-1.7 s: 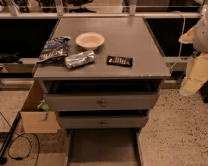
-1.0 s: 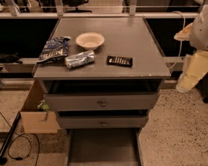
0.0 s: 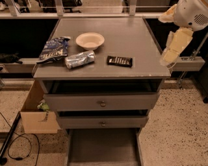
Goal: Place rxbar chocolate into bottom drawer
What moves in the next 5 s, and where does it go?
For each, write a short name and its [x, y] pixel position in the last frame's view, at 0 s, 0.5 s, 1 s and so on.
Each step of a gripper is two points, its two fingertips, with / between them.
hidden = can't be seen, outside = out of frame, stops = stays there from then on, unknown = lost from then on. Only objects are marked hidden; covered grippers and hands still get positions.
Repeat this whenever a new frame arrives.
robot gripper with yellow fingers: [163, 63]/[159, 19] [146, 62]/[145, 21] [135, 62]/[138, 24] [132, 62]/[137, 28] [131, 61]/[136, 30] [129, 61]/[134, 30] [128, 62]/[133, 33] [128, 64]/[133, 36] [128, 66]/[132, 39] [126, 66]/[131, 43] [126, 63]/[129, 47]

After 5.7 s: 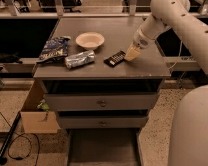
black rxbar chocolate bar: [116, 59] [115, 58] [116, 57] [125, 59] [136, 59] [137, 61] [144, 65] [151, 79] [150, 96] [146, 102] [137, 117]
robot gripper with yellow fingers: [126, 59]/[127, 53] [127, 57]/[127, 55] [127, 57]/[127, 55] [136, 55]/[135, 53] [145, 53]/[144, 51] [146, 54]/[145, 52] [153, 58]/[152, 55] [160, 72]/[159, 70] [159, 88]/[159, 85] [156, 96]/[155, 93] [148, 112]/[147, 109]

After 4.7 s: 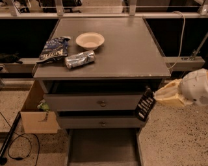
black rxbar chocolate bar: [145, 104] [135, 121] [130, 125] [125, 123] [123, 123] [124, 124] [123, 125] [122, 127] [117, 126] [114, 127] [117, 133]
robot gripper with yellow fingers: [155, 98]/[154, 95] [145, 117]/[144, 113] [139, 120]/[138, 117] [134, 119]/[134, 116] [132, 120]/[131, 117] [132, 122]/[131, 119] [130, 123]/[129, 120] [127, 124]/[127, 121] [122, 123]/[122, 121] [119, 125]/[119, 122] [122, 131]/[122, 128]

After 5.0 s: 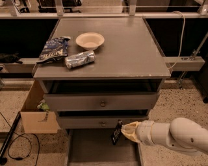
black rxbar chocolate bar: [117, 133] [114, 142] [114, 151] [112, 150] [112, 149] [110, 149] [107, 148] [105, 149] [103, 150] [100, 152] [101, 154]
robot gripper with yellow fingers: [122, 131]/[122, 128] [118, 140]/[118, 138] [117, 149]/[117, 147] [116, 149]/[116, 147] [115, 148]/[115, 146] [112, 148]/[113, 146] [110, 148]/[110, 146] [108, 148]/[108, 146] [105, 149]/[105, 147] [103, 151]/[103, 149] [101, 154]/[104, 147]

